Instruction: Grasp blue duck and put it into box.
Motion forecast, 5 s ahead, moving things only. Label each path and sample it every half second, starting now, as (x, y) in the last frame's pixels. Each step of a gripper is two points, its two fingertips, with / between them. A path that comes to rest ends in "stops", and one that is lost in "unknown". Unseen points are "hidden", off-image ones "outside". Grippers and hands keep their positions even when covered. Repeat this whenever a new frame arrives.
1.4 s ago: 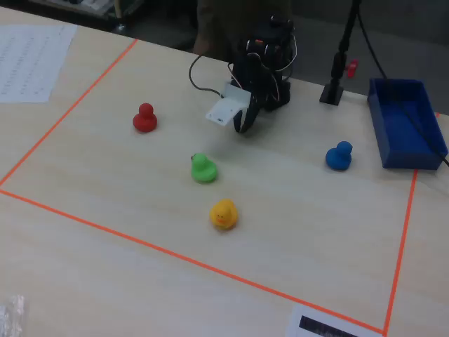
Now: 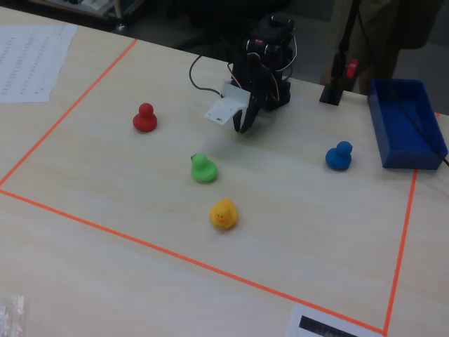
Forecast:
blue rubber duck: (339, 156) (339, 156) (339, 156) (339, 156) (339, 156) (339, 156) (339, 156) hidden (352, 125) (391, 104) (417, 92)
gripper: (239, 132)/(239, 132) (239, 132)/(239, 132) (239, 133)/(239, 133) (261, 120)/(272, 123) (327, 126)/(354, 128) (338, 141)/(364, 143) (332, 149)/(357, 152) (331, 153)/(336, 154) (353, 112)/(358, 112) (389, 100)/(394, 100) (413, 94)/(418, 93)

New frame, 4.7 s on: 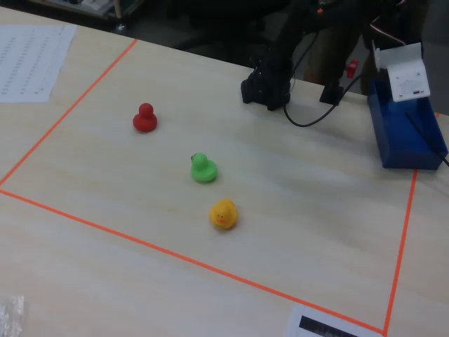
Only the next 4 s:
blue rubber duck: (406, 96) (424, 88) (427, 92) (424, 91) (393, 124) stops
gripper: (401, 97)/(406, 96) (424, 84)/(429, 83) (428, 87)/(433, 86) (425, 87)/(430, 86) (421, 93)/outside (362, 128)/(362, 128) (267, 115)/(267, 115) (237, 116)/(237, 116) (239, 133)/(239, 133)

